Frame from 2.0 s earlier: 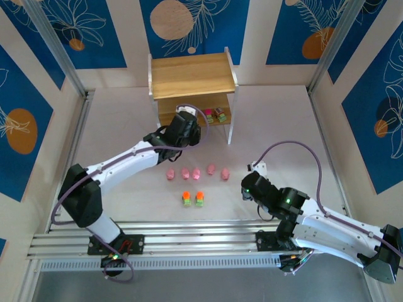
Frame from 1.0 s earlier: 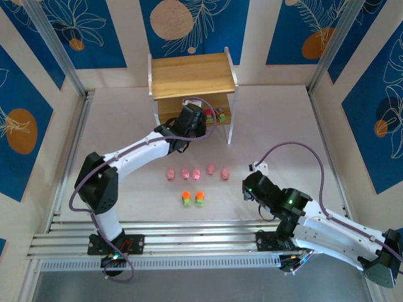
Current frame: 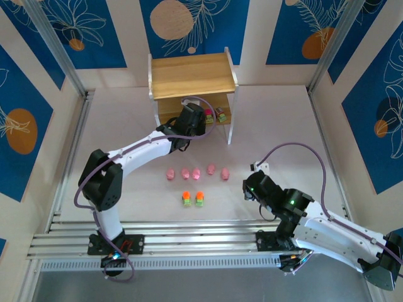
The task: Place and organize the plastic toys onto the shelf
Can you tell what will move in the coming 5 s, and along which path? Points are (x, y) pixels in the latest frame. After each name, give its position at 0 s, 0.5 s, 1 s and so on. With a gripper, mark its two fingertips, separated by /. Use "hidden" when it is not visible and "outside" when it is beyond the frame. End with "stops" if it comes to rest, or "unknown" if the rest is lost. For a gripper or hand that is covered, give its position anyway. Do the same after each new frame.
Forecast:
robot's left gripper: (195, 120)/(199, 120) (193, 120)/(201, 120) (192, 119)/(202, 119) (190, 121)/(201, 121) (193, 132)/(206, 134) (187, 148)/(202, 152) (180, 166)/(196, 171) (178, 180)/(195, 184) (178, 190)/(195, 192) (176, 195)/(193, 197) (176, 197)/(193, 198)
robot's right gripper: (247, 181)/(250, 181) (247, 181)/(250, 181) (246, 182)/(250, 181) (246, 182)/(250, 181) (244, 182)/(251, 181) (241, 182)/(249, 181) (236, 185)/(246, 183) (231, 186)/(242, 183) (226, 187)/(240, 183) stops

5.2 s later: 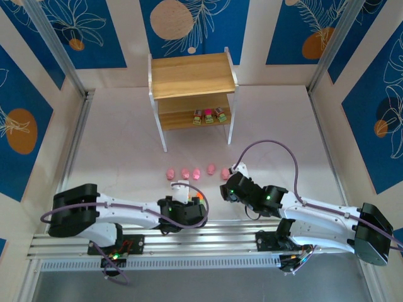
robot's left gripper: (177, 197)/(193, 198) (177, 197)/(193, 198) (176, 199)/(190, 200) (177, 199)/(189, 200) (180, 199)/(189, 200) (183, 199)/(189, 199) (184, 198)/(190, 199) (187, 195)/(192, 196) (185, 185)/(191, 186) (181, 174)/(186, 175) (182, 155)/(187, 156)
robot's right gripper: (225, 186)/(239, 182) (225, 186)/(239, 182) (225, 186)/(239, 182) (225, 186)/(239, 182) (225, 186)/(239, 182) (225, 186)/(239, 182) (227, 186)/(241, 182) (229, 181)/(244, 177) stops

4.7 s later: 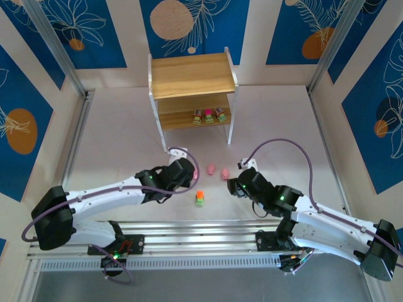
robot's left gripper: (181, 168)/(187, 169) (183, 148)/(188, 148) (180, 130)/(185, 130) (180, 123)/(185, 123) (179, 123)/(184, 123) (180, 122)/(185, 122) (181, 120)/(187, 120) (181, 120)/(189, 120) (178, 121)/(188, 121) (177, 129)/(188, 129) (167, 157)/(179, 159)
robot's right gripper: (232, 179)/(246, 175) (232, 179)/(246, 175) (232, 179)/(246, 175) (232, 179)/(246, 175) (232, 179)/(246, 175) (232, 179)/(246, 175) (232, 179)/(246, 175) (232, 179)/(246, 175) (232, 179)/(246, 175) (232, 179)/(246, 175) (226, 186)/(245, 181)

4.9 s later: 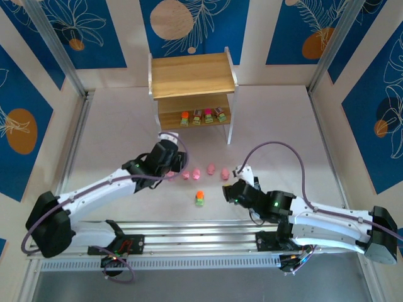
robot's left gripper: (171, 152)/(183, 154) (152, 168)/(167, 171) (145, 176)/(165, 179) (142, 177)/(165, 180) (139, 179)/(161, 182) stops
robot's right gripper: (228, 185)/(246, 179) (214, 192)/(238, 186) (199, 197)/(221, 193) (192, 201)/(209, 199) (195, 200)/(207, 199) (198, 200)/(206, 200) (195, 198)/(206, 198) (197, 198)/(207, 198) (197, 198)/(206, 197) (199, 198)/(205, 197) (199, 191)/(204, 190)

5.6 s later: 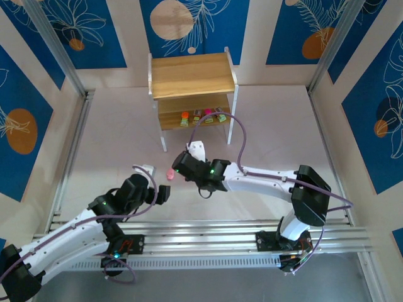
robot's right gripper: (191, 165)/(196, 164) (181, 144)/(187, 143) (175, 129)/(180, 128) (172, 123)/(177, 123) (171, 123)/(176, 122) (170, 121)/(175, 121) (169, 121)/(177, 120) (167, 122)/(178, 121) (170, 130)/(181, 128) (179, 149)/(192, 146) (208, 157)/(223, 154)

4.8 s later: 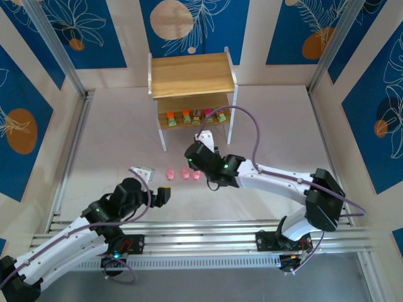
robot's left gripper: (148, 181)/(168, 187) (142, 176)/(164, 181) (138, 164)/(162, 169) (135, 162)/(159, 166) (139, 163)/(163, 167) (143, 164)/(166, 169) stops
robot's right gripper: (194, 153)/(208, 150) (228, 155)/(247, 154) (248, 153)/(271, 154) (245, 162)/(267, 163) (239, 168)/(257, 168) (233, 173)/(250, 172) (223, 171)/(239, 169) (219, 173)/(233, 171) (219, 174)/(230, 173) stops

